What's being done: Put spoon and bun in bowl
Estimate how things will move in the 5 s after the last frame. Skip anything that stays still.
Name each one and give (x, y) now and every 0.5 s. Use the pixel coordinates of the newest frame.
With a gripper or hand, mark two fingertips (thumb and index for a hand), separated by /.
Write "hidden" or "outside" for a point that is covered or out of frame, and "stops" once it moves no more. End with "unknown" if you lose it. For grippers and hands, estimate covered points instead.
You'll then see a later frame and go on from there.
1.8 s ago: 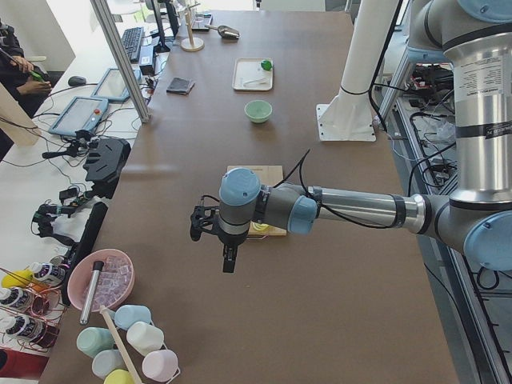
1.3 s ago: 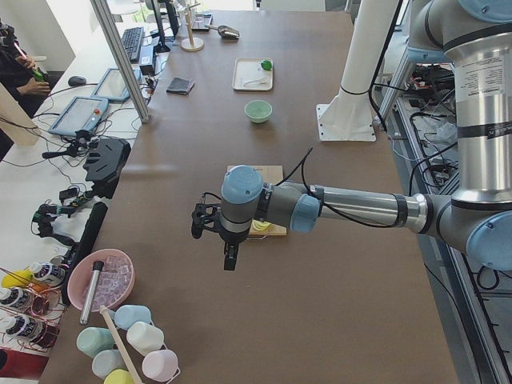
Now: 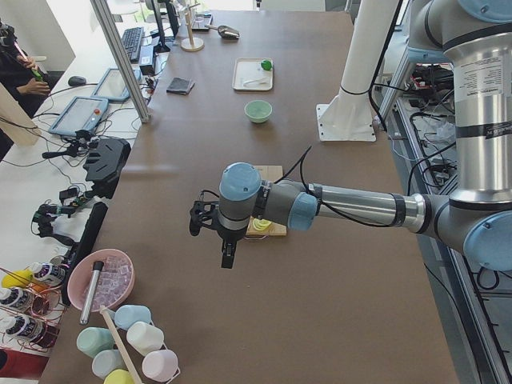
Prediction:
white bun: hidden hidden hidden (247, 182) (247, 182) (247, 182) (247, 182) (247, 182) (247, 181) (243, 168) (240, 153)
person's left hand: (30, 61)/(34, 66) (30, 61)/(34, 66) (29, 61)/(34, 66) (30, 59)/(35, 65) (34, 55)/(38, 61) (31, 47)/(35, 53) (22, 36)/(27, 41) (24, 31)/(29, 35) (34, 32)/(40, 35) (22, 24)/(27, 27) (15, 19)/(21, 22)
robot's left gripper: (226, 264)/(230, 236) (225, 263)/(229, 235) (214, 246)/(221, 219) (200, 197)/(210, 176) (201, 172)/(212, 153) (215, 167)/(224, 152) (228, 178)/(237, 163) (242, 187)/(251, 172) (246, 189)/(253, 175) (247, 179)/(249, 176) (238, 150)/(240, 146)
robot's right gripper: (259, 6)/(260, 1) (259, 6)/(260, 1) (256, 5)/outside (248, 10)/(248, 4) (246, 16)/(245, 11) (244, 24)/(243, 18) (243, 29)/(243, 24) (244, 32)/(244, 27) (244, 33)/(244, 28) (245, 35)/(244, 30) (245, 43)/(244, 37)

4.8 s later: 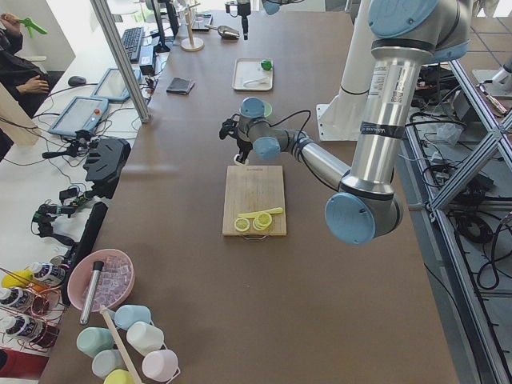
white bun: (240, 160) (241, 141) (242, 121) (243, 110) (243, 110) (243, 110) (244, 110) (254, 107) (256, 105) (257, 104) (259, 108)
person's left hand: (14, 18)/(19, 22) (17, 19)/(23, 23) (21, 20)/(26, 23) (24, 22)/(29, 26) (26, 27)/(32, 30) (29, 29)/(35, 33) (33, 28)/(38, 32) (15, 20)/(22, 25) (22, 23)/(29, 28) (30, 26)/(36, 31) (34, 25)/(40, 29)
robot's left gripper: (242, 162)/(244, 159) (237, 129)/(238, 126) (243, 115)/(243, 113) (246, 113)/(246, 110) (246, 113)/(246, 111) (246, 113)/(246, 111) (246, 113)/(246, 111) (255, 110)/(256, 107) (258, 109)/(259, 107) (257, 109)/(259, 100) (251, 109)/(254, 94)
robot's right gripper: (246, 39)/(245, 33) (245, 50)/(244, 44) (250, 70)/(247, 63) (254, 80)/(250, 72) (254, 83)/(250, 75) (253, 83)/(252, 80) (250, 80)/(249, 78) (246, 75)/(245, 73) (243, 76)/(243, 75) (244, 80)/(244, 79) (245, 85)/(245, 84)

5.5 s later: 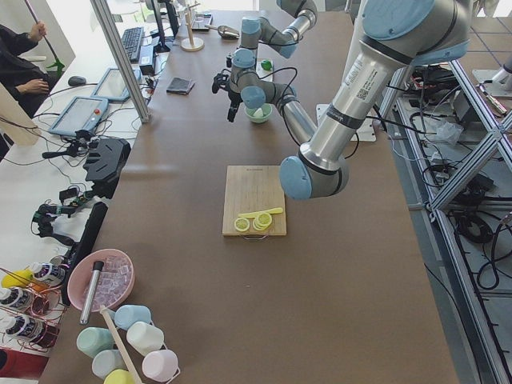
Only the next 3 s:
person's left hand: (38, 23)/(44, 26) (33, 22)/(38, 25) (28, 21)/(34, 25) (28, 22)/(34, 26) (32, 25)/(37, 28) stops
robot's left gripper: (231, 121)/(237, 107) (221, 134)/(228, 117) (205, 152)/(215, 136) (180, 185)/(195, 168) (178, 217)/(192, 196) (186, 249)/(199, 225) (204, 265)/(213, 239)
robot's right gripper: (245, 96)/(245, 94) (246, 103)/(246, 100) (234, 89)/(234, 81) (223, 60)/(223, 53) (228, 34)/(228, 27) (240, 14)/(239, 7) (254, 5)/outside

